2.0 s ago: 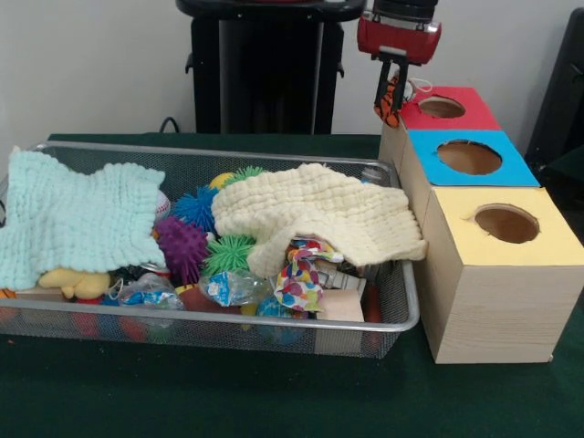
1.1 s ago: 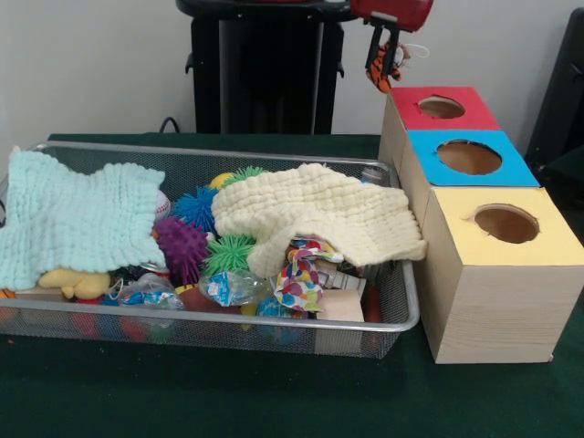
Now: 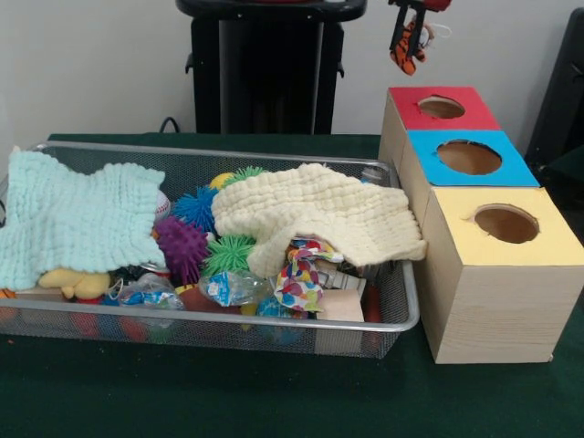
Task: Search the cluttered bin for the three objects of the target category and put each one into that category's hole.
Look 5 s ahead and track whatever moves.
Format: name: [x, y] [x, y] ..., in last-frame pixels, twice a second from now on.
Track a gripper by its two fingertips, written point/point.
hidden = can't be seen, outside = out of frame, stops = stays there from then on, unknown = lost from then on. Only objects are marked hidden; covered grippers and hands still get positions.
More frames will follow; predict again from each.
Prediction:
orange striped tiger plush: [411, 47] [422, 58] [422, 77] [425, 79] [439, 82] [456, 89] [447, 101] [442, 106] [445, 104] [445, 104] [441, 101]
gripper: [400, 51]/[400, 51] [411, 61]/[410, 61] [410, 79]/[410, 79] [411, 89]/[411, 89] [428, 88]/[428, 88] [447, 92]/[447, 92] [431, 114]/[431, 114] [424, 122]/[424, 122] [447, 127]/[423, 119] [446, 126]/[423, 118] [427, 115]/[427, 115]

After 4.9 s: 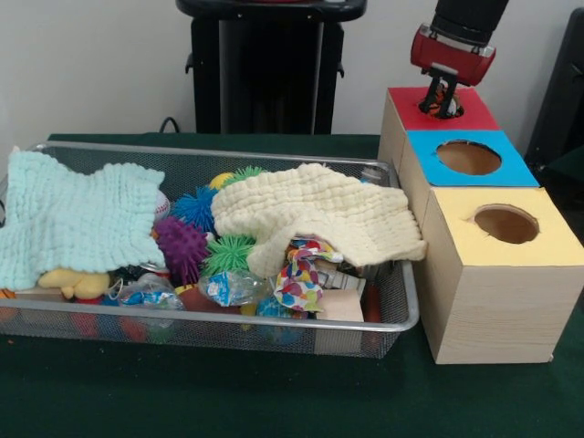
gripper: [427, 116]/[427, 116] [426, 104]/[426, 104] [439, 106]/[411, 96] [439, 106]/[411, 96] [440, 106]/[411, 95] [399, 114]/[369, 103] [332, 127]/[303, 114] [298, 148]/[268, 136] [277, 168]/[244, 158] [247, 191]/[213, 182] [213, 217]/[177, 209]

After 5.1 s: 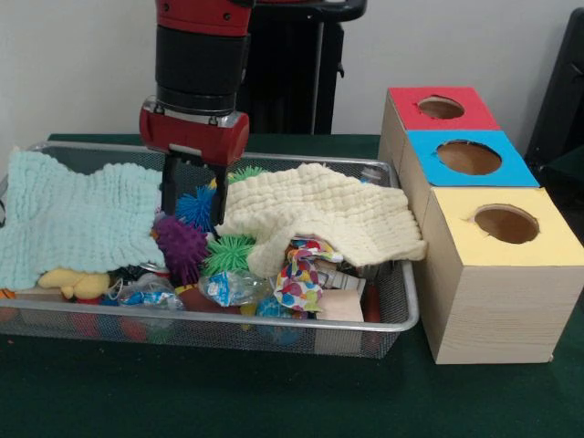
gripper: [210, 219]/[174, 211] [163, 265]/[127, 257] [151, 293]/[113, 287] [159, 303]/[123, 297] [157, 307]/[121, 301] [157, 308]/[121, 301] [151, 304]/[115, 297] [128, 291]/[95, 285] [139, 283]/[106, 279] [173, 284]/[139, 280] [158, 280]/[124, 277]

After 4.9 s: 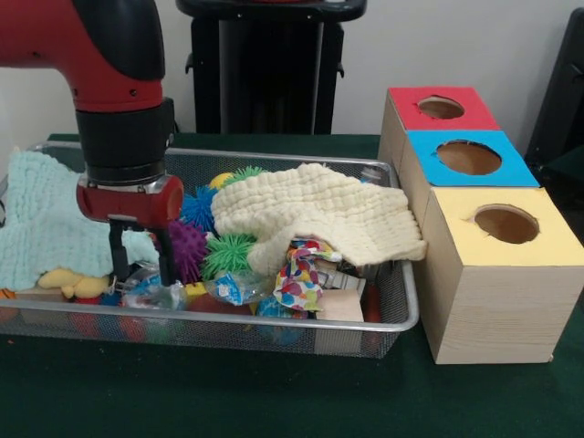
crushed clear plastic bottle: [153, 291] [151, 290] [162, 292] stops
light blue cloth: [77, 219] [76, 219] [76, 219] [77, 219] [77, 219] [77, 219] [77, 219] [76, 219] [73, 217] [69, 210] [60, 199]
gripper: [164, 281]/[130, 277] [148, 278]/[116, 275] [177, 273]/[144, 273] [213, 267]/[178, 270] [216, 259]/[179, 262] [198, 251]/[160, 253] [183, 253]/[147, 253] [170, 262]/[136, 260] [162, 269]/[129, 267] [139, 254]/[107, 249] [106, 224]/[73, 215]

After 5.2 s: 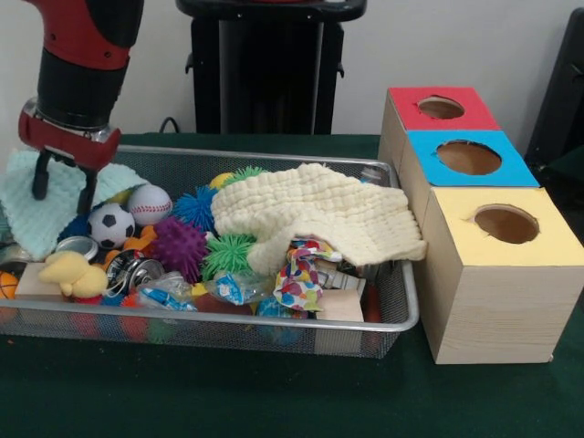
light blue cloth: [55, 194] [49, 200] [52, 210] stops
gripper: [81, 213]/[48, 202] [58, 218]/[27, 206] [63, 247]/[35, 237] [97, 246]/[64, 238] [125, 262]/[90, 255] [138, 259]/[100, 253] [133, 252]/[96, 245] [124, 252]/[89, 244] [107, 258]/[74, 249] [88, 270]/[55, 260] [69, 269]/[35, 259]

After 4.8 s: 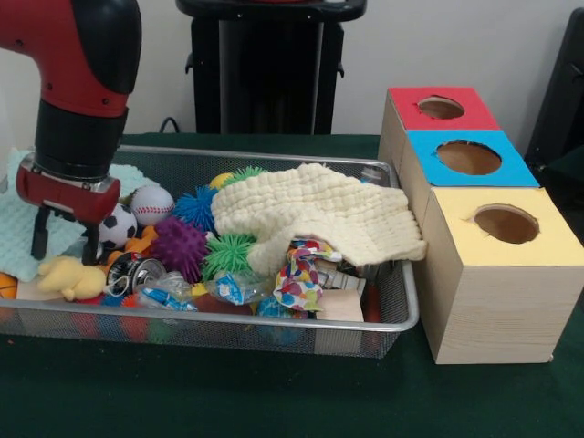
gripper: [78, 270]/[44, 260] [54, 266]/[20, 255] [56, 268]/[22, 258] [63, 273]/[30, 262] [62, 275]/[30, 265] [129, 267]/[93, 257] [198, 263]/[159, 255] [167, 253]/[128, 243] [120, 246]/[84, 234] [98, 282]/[62, 270] [95, 295]/[61, 284]

